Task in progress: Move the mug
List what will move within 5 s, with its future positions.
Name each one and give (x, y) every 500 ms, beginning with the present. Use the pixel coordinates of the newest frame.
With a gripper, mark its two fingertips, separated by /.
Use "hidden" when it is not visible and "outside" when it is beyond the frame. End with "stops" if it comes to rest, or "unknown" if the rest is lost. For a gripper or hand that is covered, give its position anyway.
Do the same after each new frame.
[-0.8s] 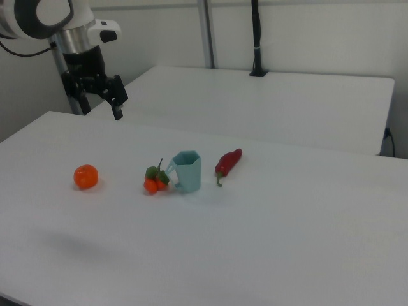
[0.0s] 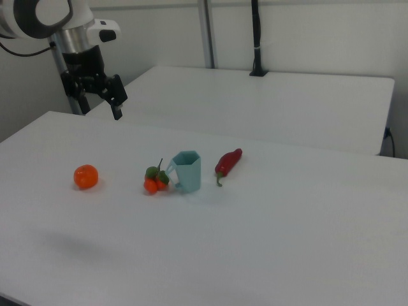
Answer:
light blue hexagonal mug: (186, 171) (186, 171) (186, 171) (186, 171) (186, 171) (187, 170) (188, 170) (190, 167) (191, 164) (188, 163) (166, 169)
gripper: (118, 118)/(88, 113) (117, 121)/(90, 114) (129, 124)/(110, 113) (155, 141)/(138, 129) (176, 167)/(161, 156) (180, 180)/(167, 172) (182, 182)/(174, 177) (182, 184)/(176, 180) (181, 183)/(177, 181) (181, 172)/(177, 170) (163, 148)/(159, 146)

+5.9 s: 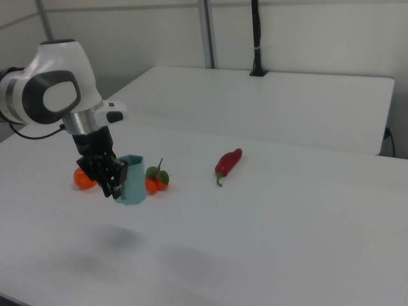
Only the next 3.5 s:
light blue hexagonal mug: (129, 180) (132, 197) (135, 213) (136, 219) stops
gripper: (118, 195)/(111, 194) (117, 221)/(110, 220) (124, 235)/(117, 234) (131, 238)/(124, 237) (137, 242)/(117, 239) (137, 229)/(110, 223) (109, 146)/(82, 138) (99, 120)/(72, 110)

